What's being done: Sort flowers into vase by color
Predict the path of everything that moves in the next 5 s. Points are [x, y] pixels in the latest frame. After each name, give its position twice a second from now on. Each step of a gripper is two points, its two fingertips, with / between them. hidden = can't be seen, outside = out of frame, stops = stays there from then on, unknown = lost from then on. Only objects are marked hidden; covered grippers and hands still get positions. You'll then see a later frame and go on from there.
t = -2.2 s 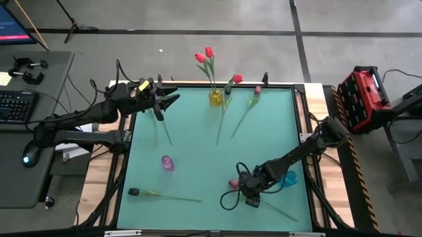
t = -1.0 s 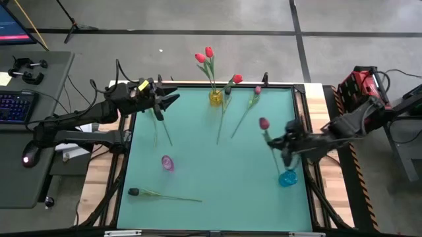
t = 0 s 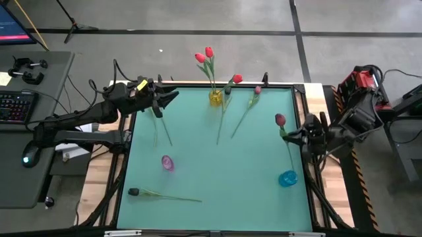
pink tulip: [285, 136] [282, 140] [282, 139] [281, 144] [283, 153] [288, 155] [292, 156] stops
robot's left gripper: [177, 87]/[179, 92] [177, 87]/[179, 92] [177, 87]/[179, 92] [177, 87]/[179, 92] [177, 86]/[179, 91] [176, 85]/[179, 91] [176, 85]/[179, 90] [176, 84]/[178, 90] [175, 83]/[178, 88] [154, 89]/[160, 91] [147, 113]/[154, 114]
robot's right gripper: [283, 137]/[283, 137] [280, 142]/[280, 142] [279, 139]/[279, 139] [279, 144]/[279, 144] [286, 156]/[286, 155] [292, 167]/[295, 157] [302, 178]/[305, 166] [301, 163]/[298, 159] [293, 117]/[290, 112] [288, 93]/[294, 91] [273, 93]/[283, 91]

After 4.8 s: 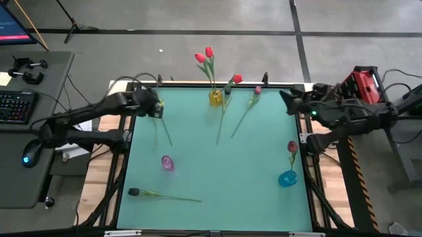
dark pink open tulip: [152, 115] [152, 114] [152, 113] hidden hidden [189, 94] [213, 107] [248, 126] [265, 129] [283, 133] [286, 132]
robot's left gripper: [146, 108]/[152, 110] [148, 109]/[154, 109] [148, 111]/[154, 110] [151, 108]/[151, 108] [152, 90]/[152, 90] [179, 86]/[179, 86] [216, 115]/[216, 115] [258, 131]/[258, 131] [283, 138]/[283, 138] [291, 139]/[291, 139] [292, 140]/[292, 140]
robot's right gripper: [279, 92]/[288, 89] [266, 96]/[277, 93] [266, 97]/[277, 94] [266, 98]/[277, 95] [266, 98]/[277, 95] [261, 89]/[270, 85] [264, 91]/[270, 86] [278, 105]/[281, 96] [286, 115]/[293, 109] [297, 119]/[308, 116] [294, 137]/[307, 136]

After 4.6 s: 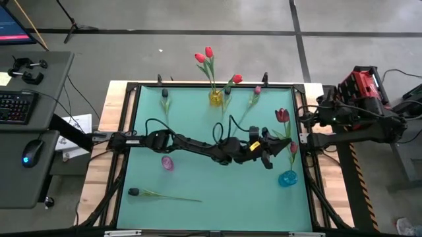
pink tulip: [292, 156] [293, 156] [293, 156] [293, 156] [297, 164] [301, 171] [298, 188] [296, 187] [293, 187] [289, 184] [284, 181]
blue glass vase: [288, 178] [288, 178] [288, 178] [288, 178] [288, 178] [288, 178] [288, 178] [288, 178] [288, 178] [285, 176] [280, 173]
robot's left gripper: [291, 139]/[291, 139] [291, 140]/[291, 140] [290, 136]/[290, 136] [288, 131]/[288, 131] [289, 132]/[289, 132] [287, 131]/[287, 131] [288, 133]/[288, 133] [289, 138]/[289, 138] [289, 143]/[289, 143] [288, 137]/[288, 137] [287, 134]/[287, 134]
robot's right gripper: [297, 119]/[308, 117] [295, 140]/[307, 139] [295, 146]/[302, 145] [302, 152]/[302, 152] [306, 163]/[306, 163] [304, 169]/[304, 169] [304, 177]/[304, 177] [301, 182]/[301, 182] [298, 181]/[298, 181] [293, 178]/[293, 178] [287, 174]/[287, 174]

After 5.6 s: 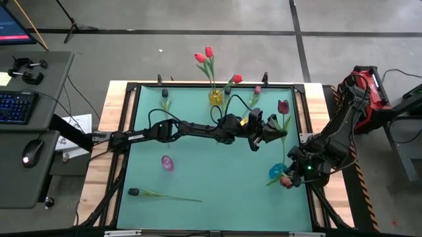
pink tulip: [282, 178] [279, 167] [277, 155] [277, 156] [275, 157] [275, 158] [276, 162] [276, 166] stops
dark pink open tulip: [284, 128] [279, 116] [274, 103] [272, 96] [276, 97] [288, 124] [288, 127] [288, 130] [289, 138] [288, 143] [280, 148]
robot's left gripper: [287, 133]/[287, 133] [286, 119]/[286, 119] [277, 103]/[277, 103] [275, 94]/[275, 94] [284, 97]/[284, 97] [294, 128]/[294, 128] [295, 130]/[295, 130] [293, 133]/[293, 133] [294, 144]/[294, 144] [294, 144]/[294, 148] [292, 155]/[289, 164]
robot's right gripper: [283, 174]/[283, 174] [296, 168]/[296, 168] [296, 167]/[296, 167] [295, 168]/[295, 168] [294, 172]/[294, 172] [299, 162]/[299, 162] stops

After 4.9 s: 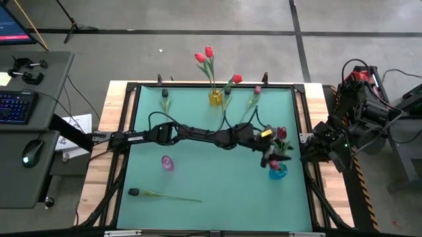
dark pink open tulip: [282, 147] [273, 151] [267, 153] stops
robot's left gripper: [293, 151]/[291, 160] [286, 146]/[281, 157] [277, 124]/[272, 137] [246, 123]/[245, 135] [235, 119]/[238, 128] [201, 96]/[206, 101] [188, 86]/[191, 90] [181, 78]/[185, 82] [181, 80]/[185, 83] [178, 77]/[183, 79] [179, 77]/[183, 79]
robot's right gripper: [301, 161]/[301, 161] [302, 160]/[302, 160] [300, 157]/[300, 157] [293, 133]/[293, 133] [292, 111]/[292, 111] [289, 98]/[289, 98] [246, 81]/[246, 81] [247, 91]/[247, 91] [245, 97]/[245, 97] [248, 97]/[254, 99] [239, 100]/[247, 101]

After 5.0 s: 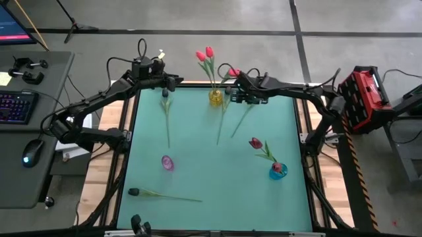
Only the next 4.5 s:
pink tulip: [249, 108] [249, 108] [249, 108] [249, 108] [249, 108] [248, 108] [250, 107] [263, 101] [286, 94] [290, 106]
robot's left gripper: [179, 77]/[183, 79] [179, 76]/[183, 78] [179, 76]/[183, 78] [179, 74]/[183, 76] [179, 72]/[184, 74] [179, 71]/[184, 73] [179, 70]/[184, 73] [180, 68]/[184, 70] [191, 75]/[193, 77] [203, 89]/[205, 91]
robot's right gripper: [239, 100]/[247, 101] [231, 112]/[238, 110] [246, 131]/[253, 127] [262, 137]/[268, 132] [256, 118]/[264, 119] [246, 101]/[252, 105] [250, 104]/[254, 107] [259, 93]/[259, 93] [288, 92]/[288, 92] [285, 112]/[285, 112]

